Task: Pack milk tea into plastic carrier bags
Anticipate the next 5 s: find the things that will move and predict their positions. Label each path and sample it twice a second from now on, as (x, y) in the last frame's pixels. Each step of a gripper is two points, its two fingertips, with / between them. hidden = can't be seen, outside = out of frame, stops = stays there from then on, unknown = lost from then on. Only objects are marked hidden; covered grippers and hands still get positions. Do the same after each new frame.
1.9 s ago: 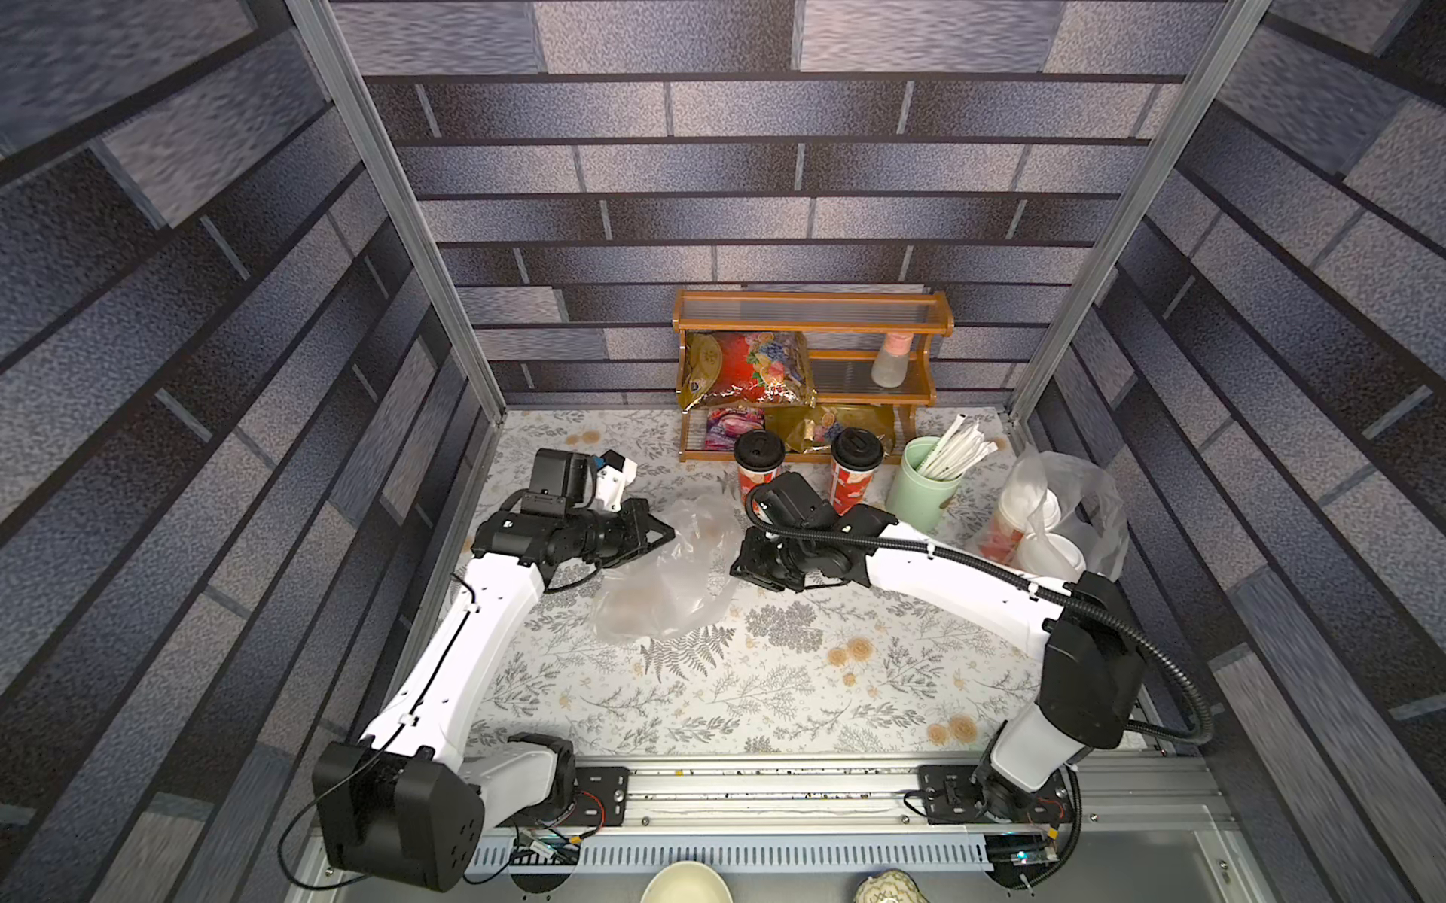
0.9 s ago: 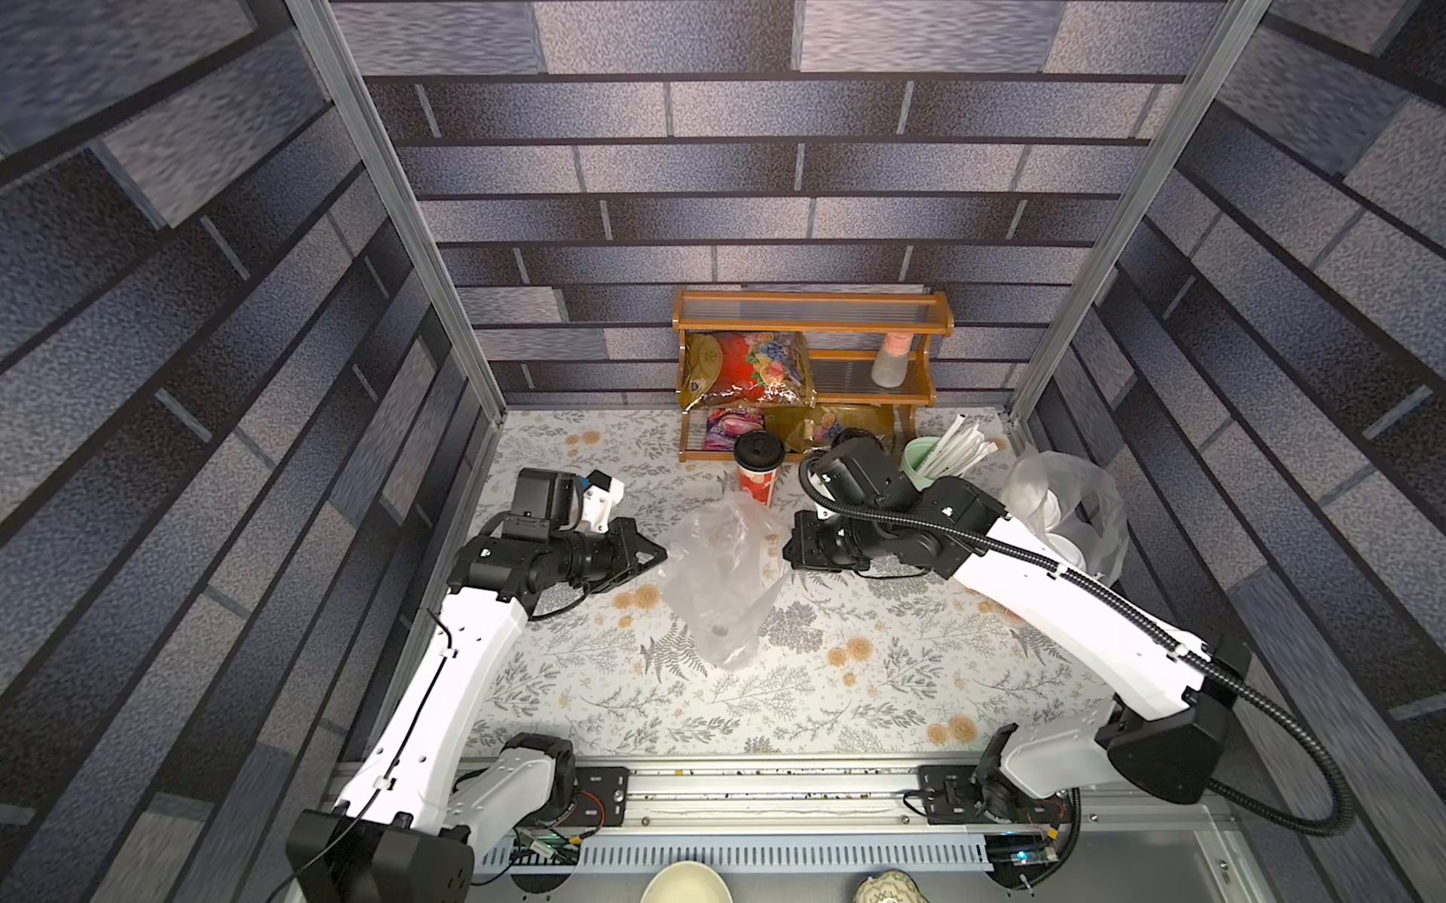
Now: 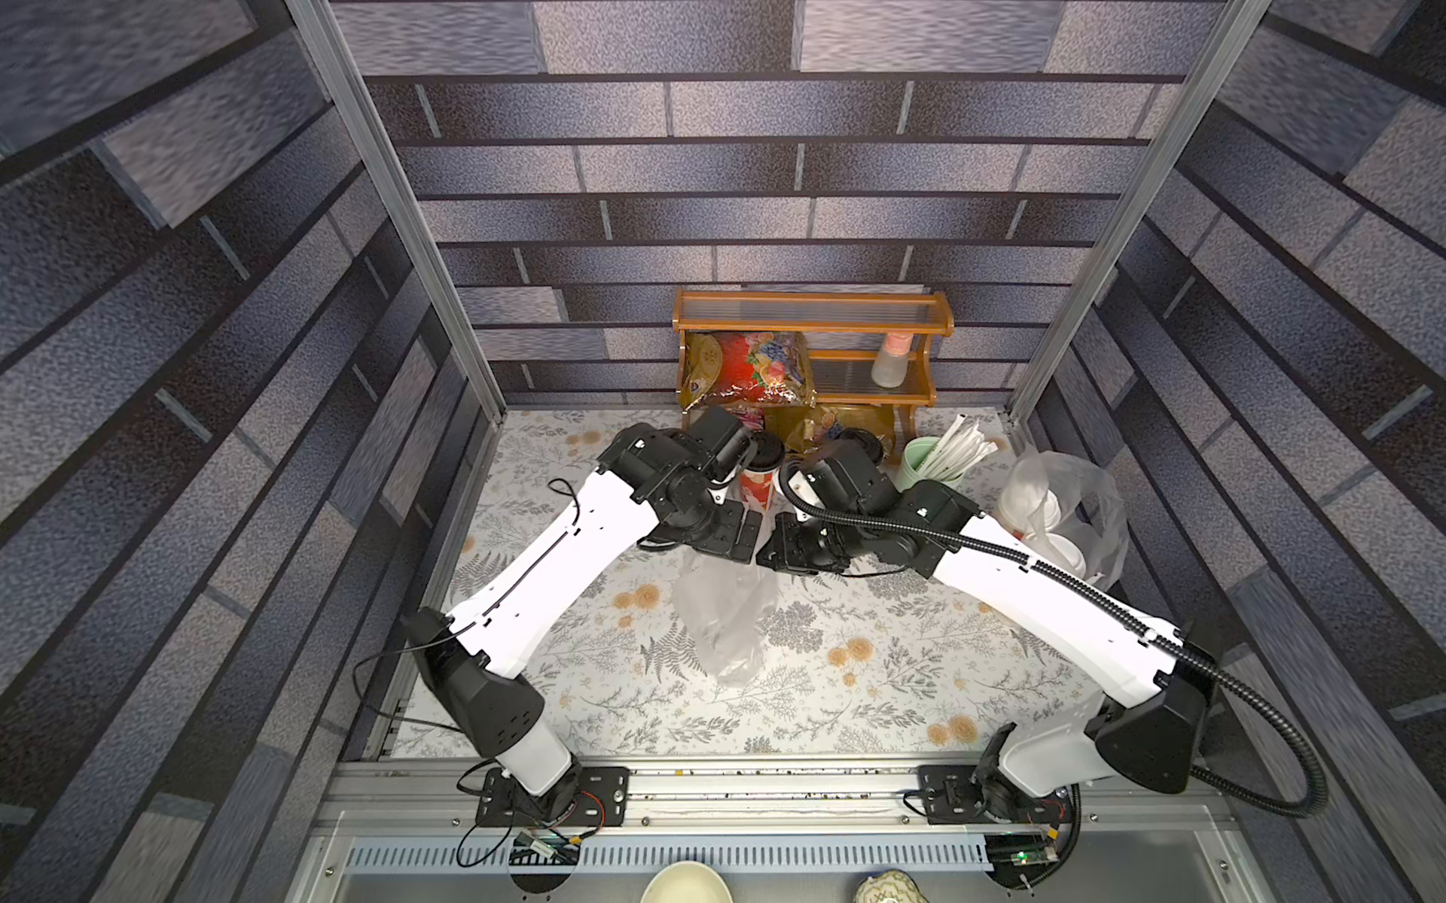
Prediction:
translucent plastic carrier bag: (727, 607) (739, 594) (748, 591) (750, 575) (746, 583) (730, 588) (740, 583) (742, 584) (739, 581) (753, 584) (761, 586)
robot's left gripper: (684, 536)/(747, 551) (662, 561)/(690, 566) (694, 556)/(710, 555) (691, 546)/(692, 546) (690, 573)/(690, 573) (695, 561)/(695, 561) (713, 554)/(713, 554) (725, 556)/(725, 556) (682, 560)/(683, 560) (657, 569)/(684, 564) (696, 529)/(733, 538)
robot's right gripper: (758, 559)/(759, 559) (769, 558)/(770, 558) (778, 560)/(779, 560) (815, 558)/(816, 558) (814, 559)/(815, 559) (800, 511)/(831, 511) (797, 475)/(834, 474) (782, 562)/(817, 562) (814, 572)/(815, 572) (808, 567)/(808, 567) (784, 571)/(784, 571)

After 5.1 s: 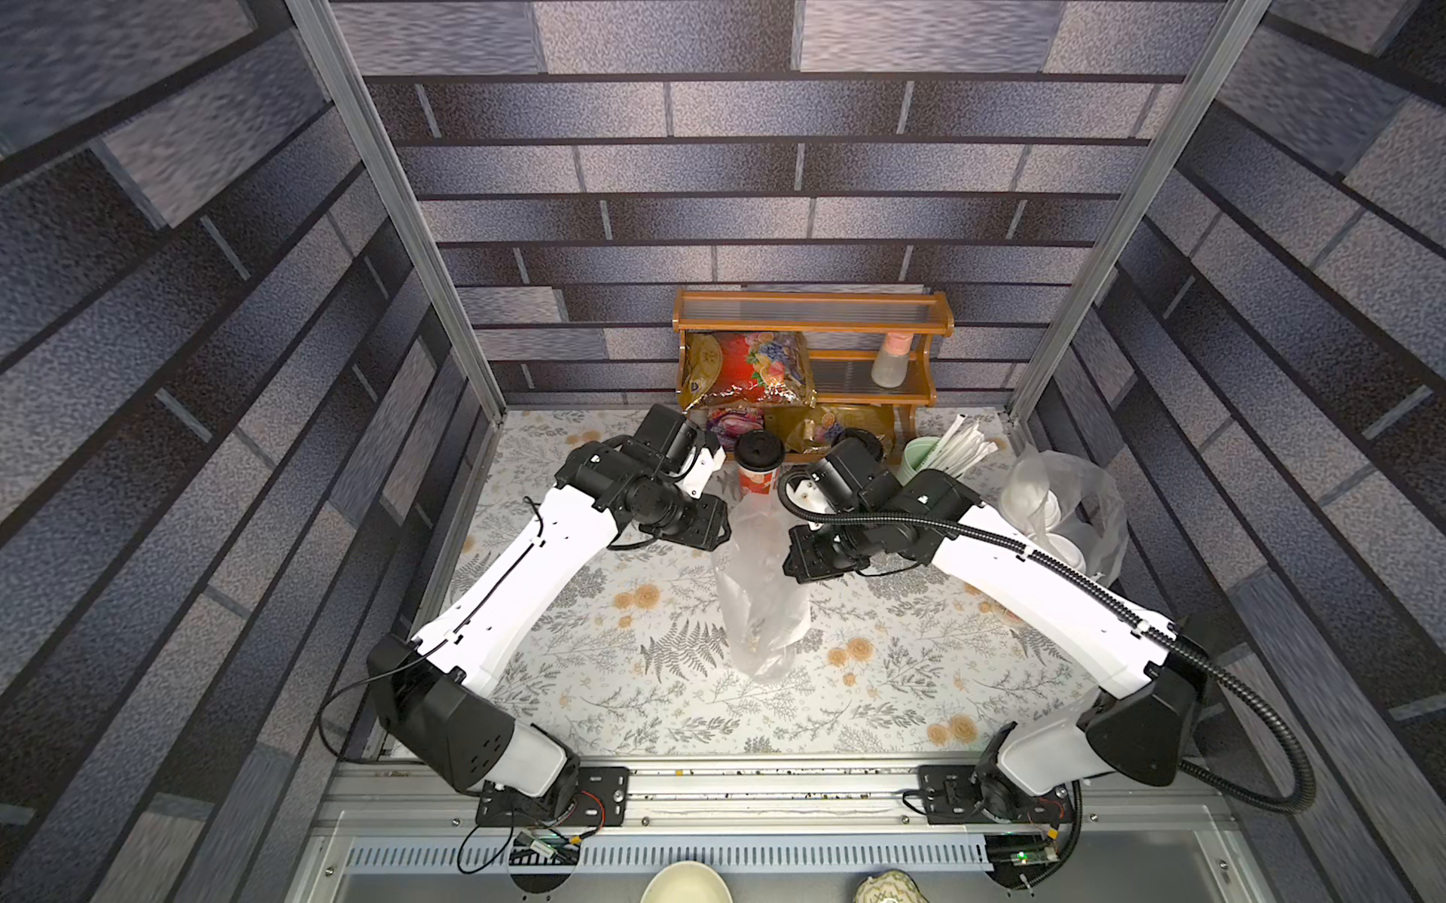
robot's right gripper: (784, 571)/(785, 571) (783, 564)/(795, 562) (790, 509)/(827, 504) (828, 446)/(880, 448) (832, 431)/(879, 433) (833, 431)/(874, 431) (836, 434)/(877, 433) (837, 439)/(877, 438) stops

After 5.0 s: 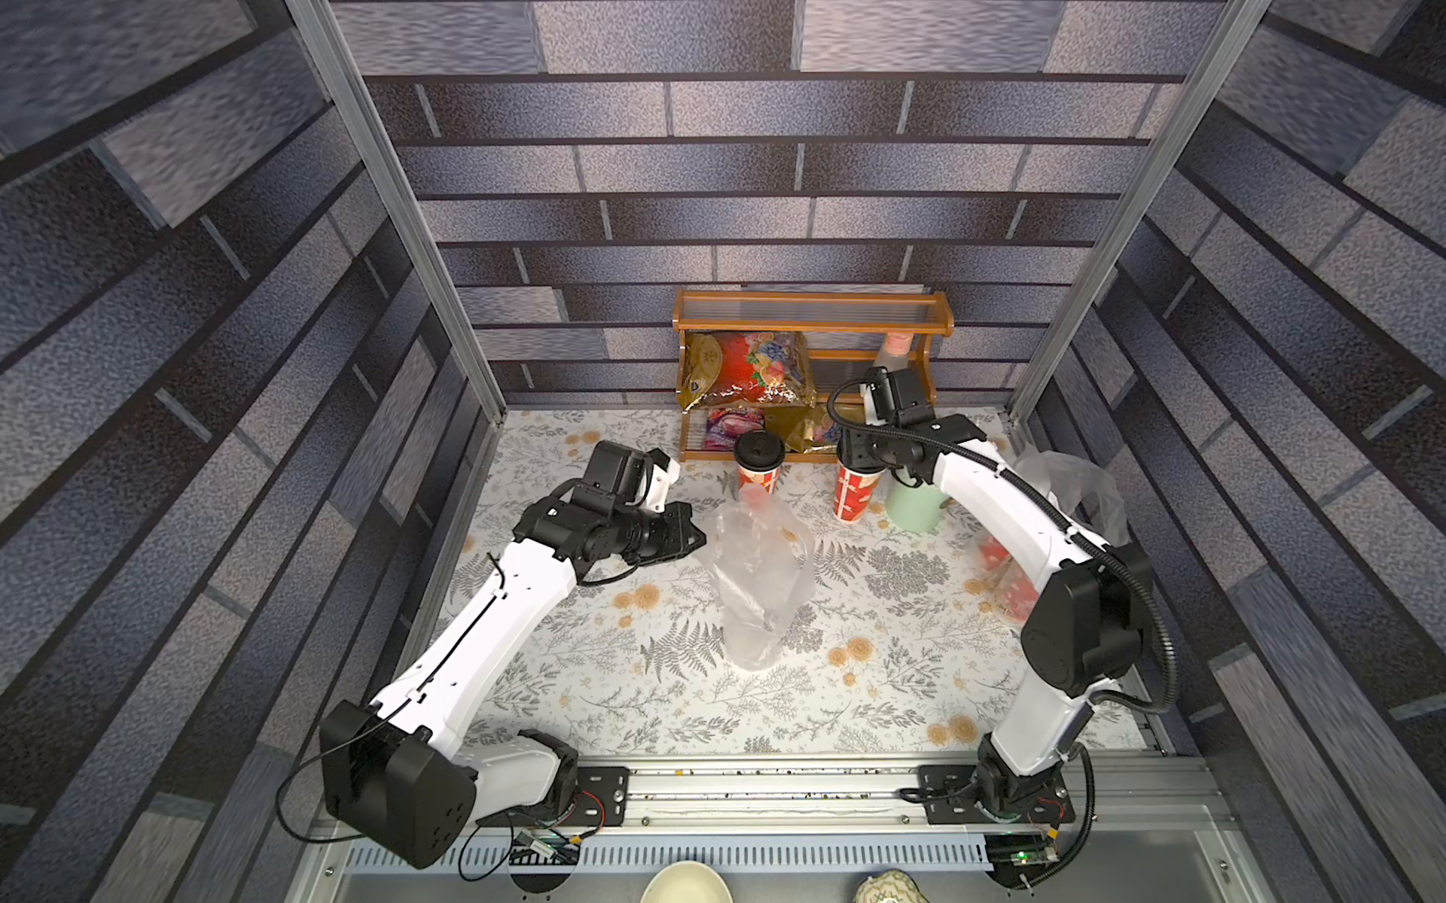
translucent plastic carrier bag: (761, 573) (761, 573) (761, 574) (757, 576) (752, 570) (748, 549) (737, 537) (732, 535) (735, 538) stops
red milk tea cup with black lid: (856, 476) (849, 459) (826, 454) (780, 483) (750, 516) (734, 500) (729, 496) (727, 494) (742, 524) (749, 550) (760, 564)
robot's right gripper: (842, 445)/(879, 441) (838, 424)/(879, 419) (835, 412)/(880, 404) (763, 448)/(806, 434) (732, 491)/(773, 477) (719, 471)/(760, 458) (705, 454)/(747, 441) (707, 459)/(748, 445) (720, 487)/(760, 470) (722, 526)/(759, 509) (732, 528)/(769, 513)

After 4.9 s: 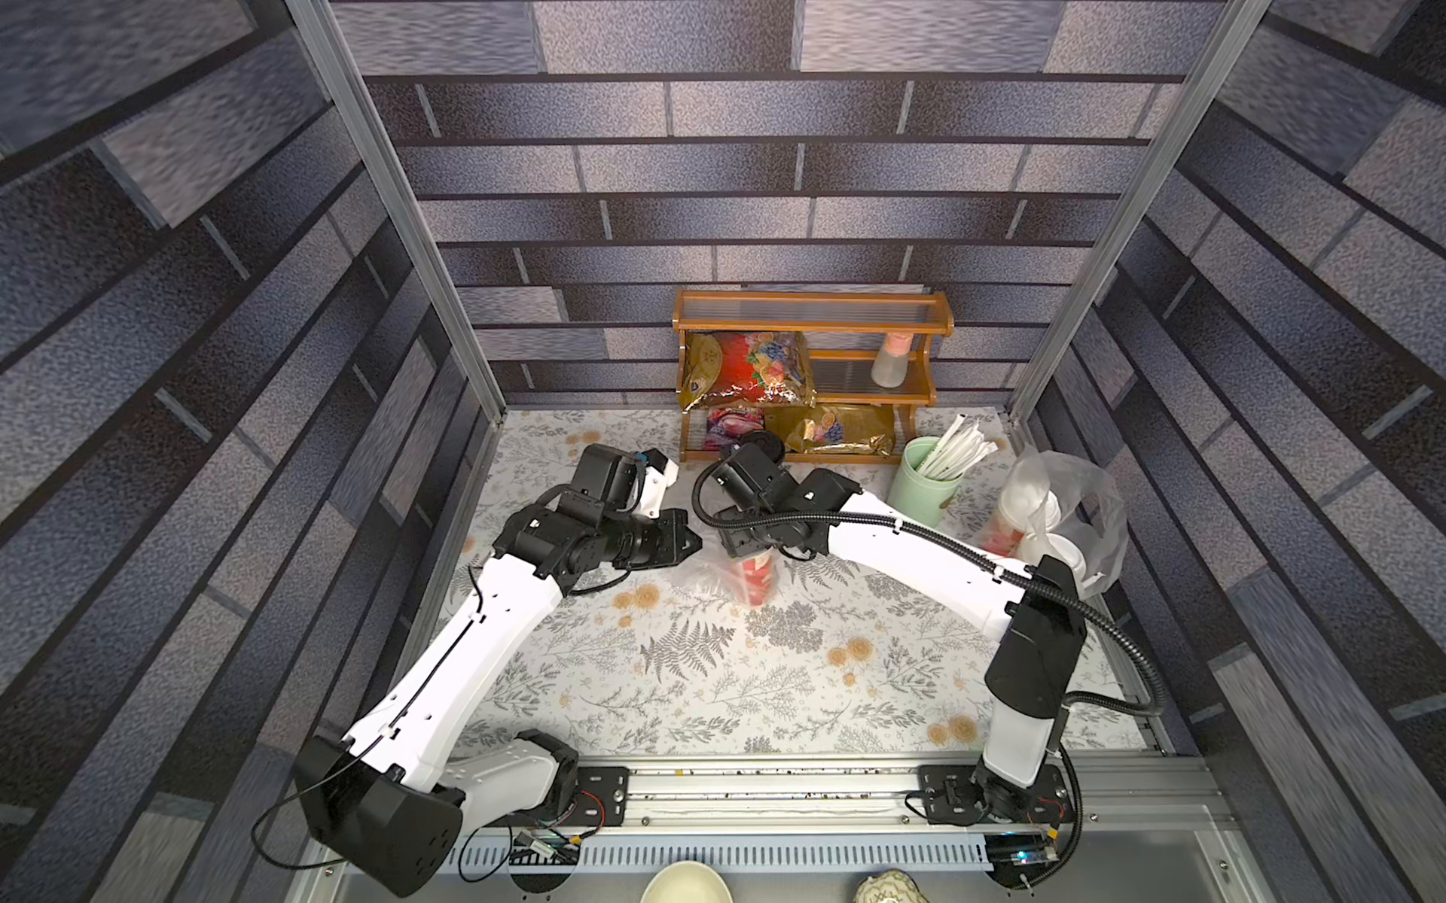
translucent plastic carrier bag: (734, 546) (752, 544) (764, 558) (766, 558) (772, 558) (764, 553) (749, 553) stops
red milk tea cup with black lid: (755, 562) (780, 573) (775, 589) (775, 589) (775, 589) (771, 589) (757, 587) stops
robot's left gripper: (699, 544)/(699, 544) (697, 539)/(697, 539) (696, 542)/(696, 542) (684, 533)/(708, 529) (695, 516)/(734, 518) (691, 514)/(692, 514) (685, 504)/(698, 503) (702, 505)/(707, 505) stops
robot's right gripper: (727, 528)/(763, 512) (760, 536)/(800, 527) (750, 546)/(803, 539) (755, 506)/(809, 498) (762, 479)/(802, 470) (780, 490)/(781, 489) (790, 498)/(793, 498) (767, 446)/(800, 439) (732, 445)/(775, 435) stops

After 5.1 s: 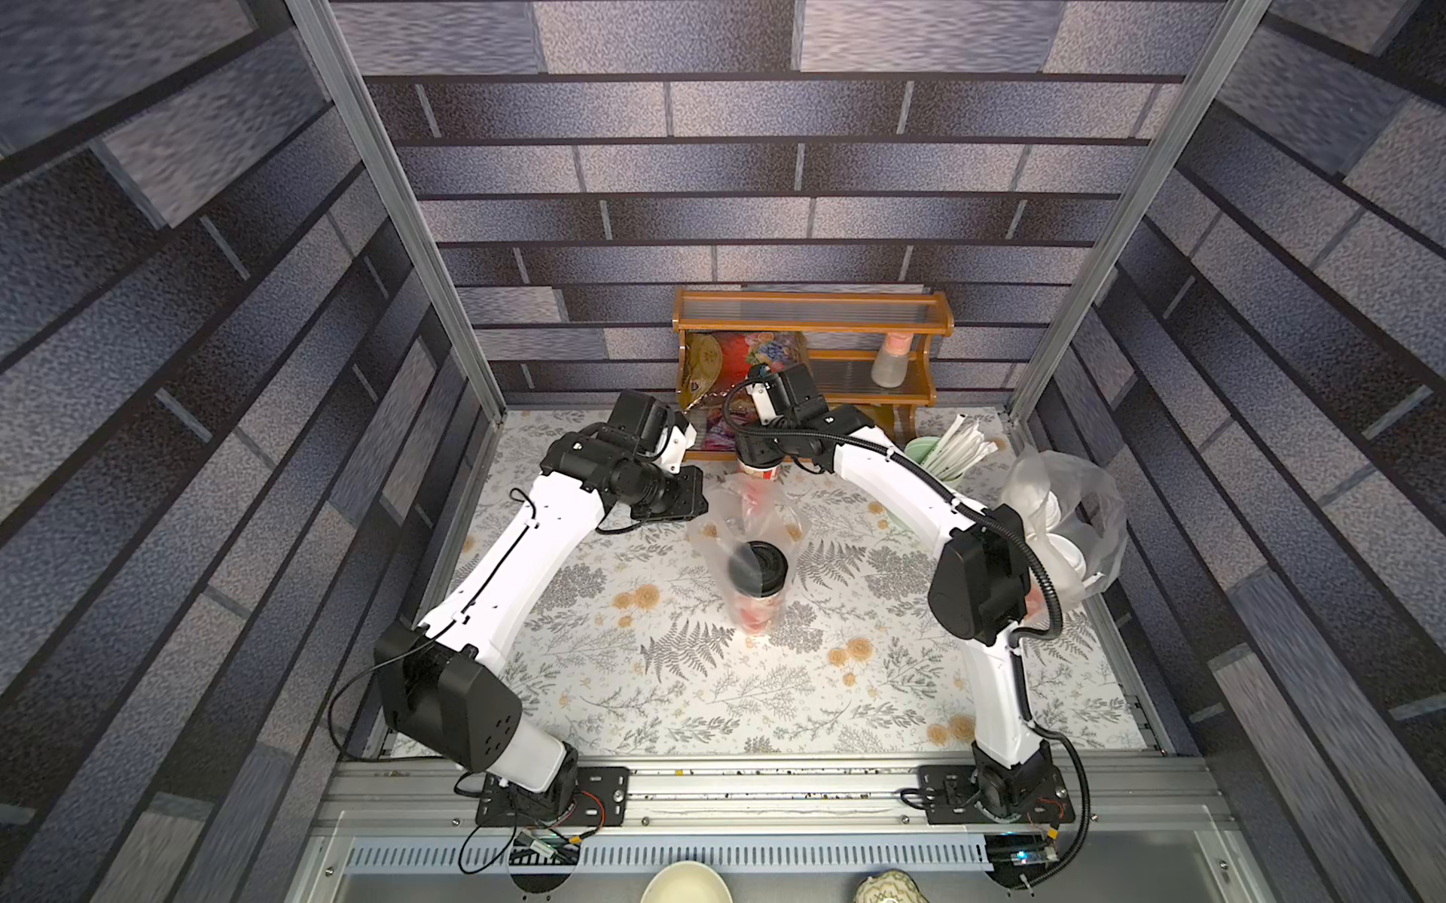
robot's right gripper: (739, 440)/(776, 428) (752, 437)/(791, 424) (754, 437)/(799, 423) (754, 452)/(795, 434) (741, 433)/(775, 410) (736, 440)/(767, 415) (726, 498)/(750, 456) (738, 444)/(767, 409) (743, 439)/(769, 411) (742, 454)/(760, 427) (746, 455)/(759, 431)

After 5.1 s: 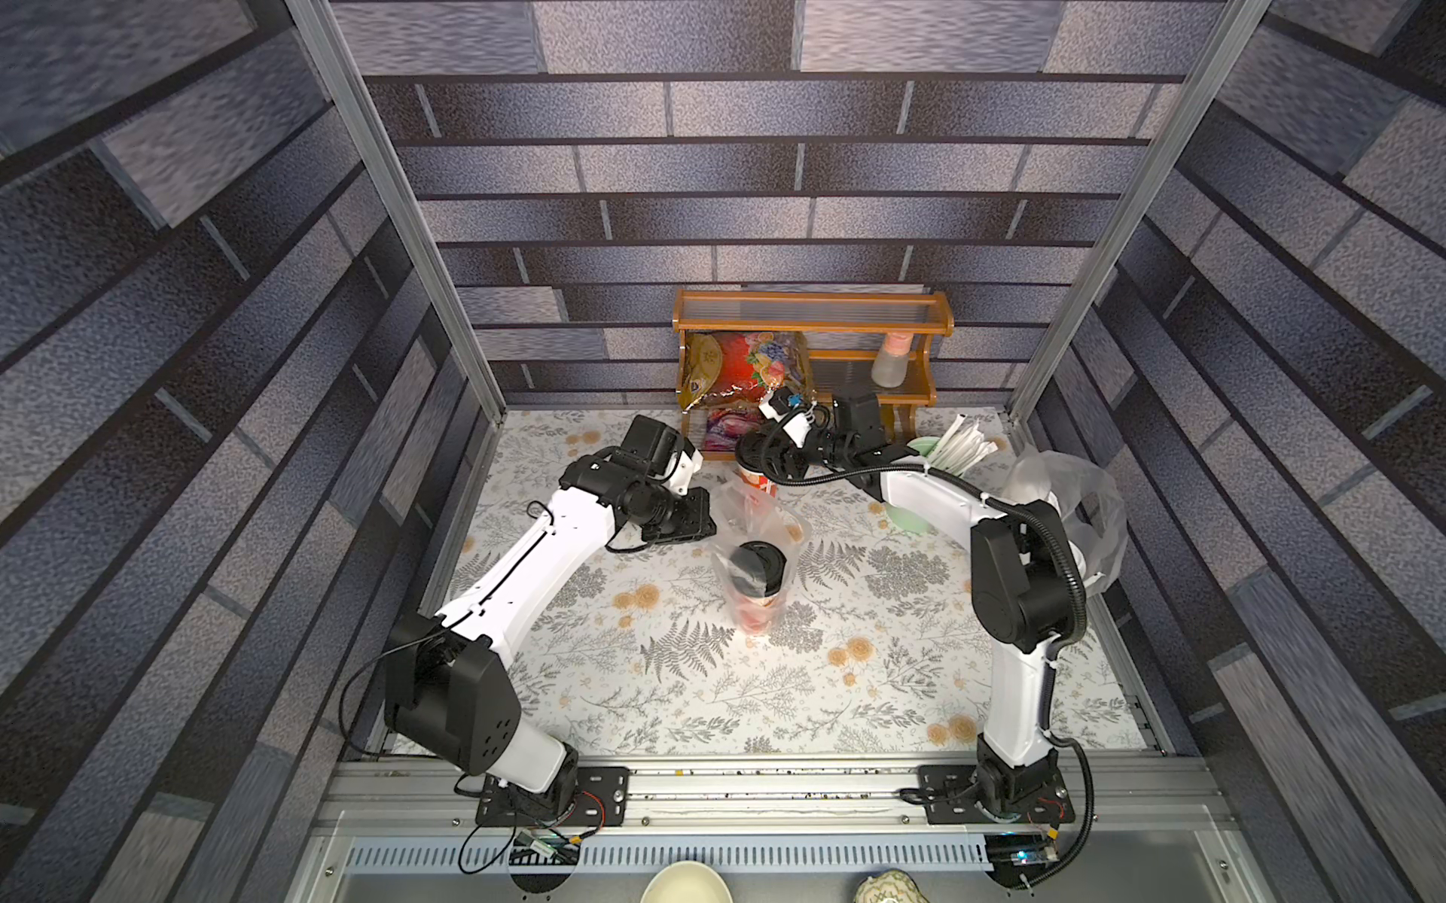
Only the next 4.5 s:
red milk tea cup with black lid: (759, 472) (759, 472) (759, 472) (759, 472) (774, 478) (790, 485) (810, 497) (821, 505) stops
robot's right gripper: (746, 457)/(760, 430) (747, 459)/(764, 428) (752, 458)/(769, 428) (753, 459)/(768, 432) (754, 459)/(768, 432) (770, 457)/(787, 433) (801, 479)/(826, 456) (820, 506)/(854, 480) (841, 445)/(877, 437) (817, 475)/(861, 471)

